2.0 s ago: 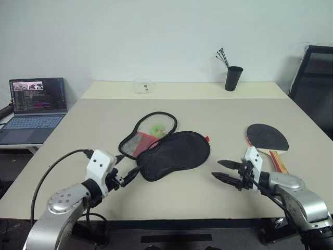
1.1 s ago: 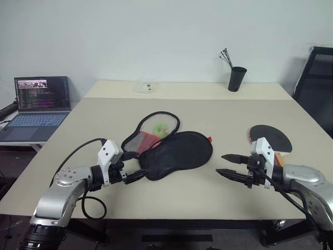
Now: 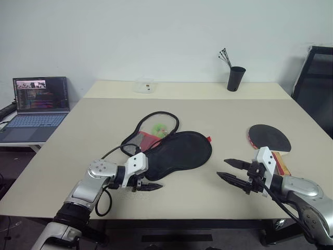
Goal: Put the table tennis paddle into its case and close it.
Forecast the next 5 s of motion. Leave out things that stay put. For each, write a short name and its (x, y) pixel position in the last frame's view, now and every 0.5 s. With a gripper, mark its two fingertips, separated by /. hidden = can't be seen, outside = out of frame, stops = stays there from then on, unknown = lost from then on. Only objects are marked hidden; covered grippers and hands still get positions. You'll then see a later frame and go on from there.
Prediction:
black and red paddle case: (165, 146) (170, 145) (173, 143) (175, 143) (176, 142) (176, 142) (175, 141) (178, 144) (193, 144) stops
green zipper charm: (160, 131) (162, 130) (162, 130) (160, 130) (159, 130) (160, 130) (159, 130) (159, 130) (169, 130) stops
left gripper: (156, 178)/(163, 186) (169, 175)/(172, 178) (172, 159)/(177, 165) (166, 144)/(176, 154) (154, 136)/(166, 150) (150, 134)/(162, 150) (150, 133)/(161, 149) (153, 133)/(165, 148) (161, 130)/(172, 148) (169, 131)/(179, 149) (177, 134)/(186, 152)
right gripper: (224, 160)/(216, 172) (225, 157)/(217, 169) (223, 155)/(215, 166) (220, 153)/(211, 164) (215, 154)/(201, 163) (199, 157)/(186, 162) (183, 153)/(173, 160) (199, 161)/(197, 164) (225, 157)/(224, 159) (241, 151)/(236, 156) (260, 145)/(250, 153)

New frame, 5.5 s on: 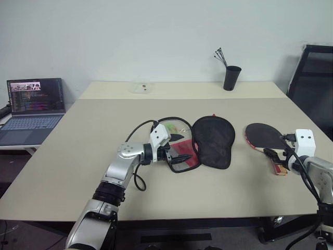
table tennis paddle: (267, 143) (267, 143) (261, 141) (249, 126) (213, 127) (214, 133) (213, 134) (212, 134) (210, 135) stops
left gripper: (184, 136)/(193, 156) (188, 137)/(194, 157) (186, 136)/(193, 156) (178, 139)/(186, 159) (178, 139)/(186, 159) (175, 141)/(184, 161) (171, 142)/(181, 161) (166, 143)/(175, 161) stops
right gripper: (278, 139)/(263, 150) (274, 147)/(259, 156) (271, 149)/(262, 154) (257, 138)/(250, 142) (219, 139)/(212, 143) (218, 143)/(210, 147) (215, 139)/(203, 145) (213, 141)/(200, 146) stops

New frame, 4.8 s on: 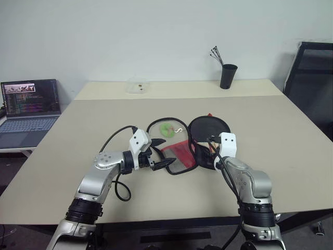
black and red paddle case: (189, 144) (189, 144) (189, 144) (197, 143) (207, 142) (210, 141) (210, 141) (209, 141) (206, 141) (192, 143) (181, 156)
table tennis paddle: (211, 137) (211, 137) (211, 137) (211, 137) (211, 137) (210, 137) (210, 137) (209, 137) (206, 137) (192, 140) (181, 151)
green zipper charm: (167, 130) (167, 130) (167, 130) hidden hidden (167, 129) (167, 130) (167, 130) (164, 131) (157, 131) (152, 135)
left gripper: (166, 141)/(176, 159) (155, 143)/(166, 160) (150, 151)/(154, 157) (173, 145)/(175, 148) (201, 135)/(202, 137) (206, 132)/(207, 134) (192, 130)/(193, 133) (178, 129)/(179, 131) (166, 135)/(167, 137) (156, 152)/(157, 154) (153, 165)/(153, 167)
right gripper: (211, 143)/(198, 149) (217, 136)/(202, 145) (224, 129)/(210, 144) (229, 130)/(216, 146) (234, 133)/(220, 148) (236, 136)/(223, 149) (233, 137)/(220, 148) (229, 139)/(218, 147) (220, 143)/(214, 148) (203, 148)/(200, 151) (193, 161)/(190, 163)

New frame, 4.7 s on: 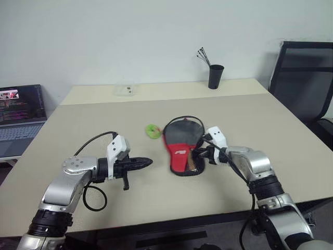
black and red paddle case: (185, 145) (178, 164) (184, 174) stops
table tennis paddle: (185, 142) (179, 157) (184, 166) stops
green zipper charm: (153, 131) (151, 137) (152, 144) (153, 145) (152, 145) (153, 144) (153, 144) (154, 142) (155, 138) (158, 131) hidden
left gripper: (152, 160)/(152, 162) (153, 168)/(153, 170) (153, 168)/(153, 170) (153, 167)/(153, 169) (149, 157)/(150, 159) (148, 149)/(152, 154) (149, 144)/(158, 151) (152, 142)/(161, 148) (154, 140)/(158, 143) (160, 133)/(161, 135) (179, 128)/(180, 130)
right gripper: (195, 149)/(192, 152) (191, 168)/(188, 171) (197, 179)/(194, 182) (204, 176)/(197, 181) (201, 152)/(188, 168) (191, 150)/(180, 165) (183, 151)/(172, 167) (180, 153)/(169, 168) (180, 156)/(169, 169) (180, 159)/(170, 170) (181, 161)/(171, 173)

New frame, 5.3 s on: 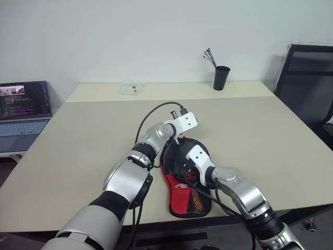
black and red paddle case: (186, 176) (185, 176) (184, 176) (185, 176) (185, 176) (184, 176) (184, 176) (184, 176) (186, 177) (190, 178) (194, 179)
table tennis paddle: (186, 167) (185, 167) (184, 167) (185, 167) (185, 167) (185, 167) (184, 167) (184, 167) (186, 168) (190, 169) (194, 170)
green zipper charm: hidden (207, 133) (213, 141) (210, 140) (210, 140) (209, 140) (208, 140) (208, 140) (213, 152) (222, 172) (231, 192)
left gripper: (190, 126)/(191, 128) (206, 133)/(207, 136) (212, 136)/(213, 143) (185, 115)/(193, 131) (177, 122)/(185, 140) (183, 140)/(190, 156) (185, 147)/(192, 163) (189, 151)/(196, 167) (194, 154)/(200, 170) (197, 154)/(204, 171) (201, 155)/(207, 172)
right gripper: (182, 162)/(172, 174) (181, 162)/(171, 174) (180, 162)/(170, 174) (182, 161)/(171, 173) (201, 146)/(188, 156) (217, 130)/(201, 138) (217, 131)/(202, 136) (212, 136)/(204, 140) (216, 150)/(212, 153) (226, 170)/(223, 173) (236, 190)/(233, 193)

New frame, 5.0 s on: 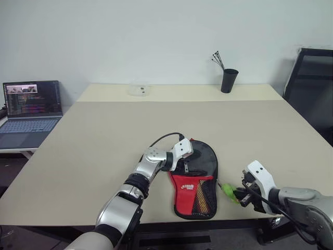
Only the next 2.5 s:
green zipper charm: (231, 192) (232, 212) (227, 225) (220, 232) (214, 234) (211, 232)
left gripper: (201, 155)/(207, 172) (203, 156)/(210, 174) (204, 156)/(210, 174) (204, 156)/(210, 174) (176, 155)/(184, 172) (147, 157)/(160, 171)
right gripper: (236, 190)/(233, 193) (236, 208)/(234, 212) (231, 220)/(229, 224) (226, 193)/(221, 205) (219, 153)/(209, 167) (213, 137)/(203, 151)

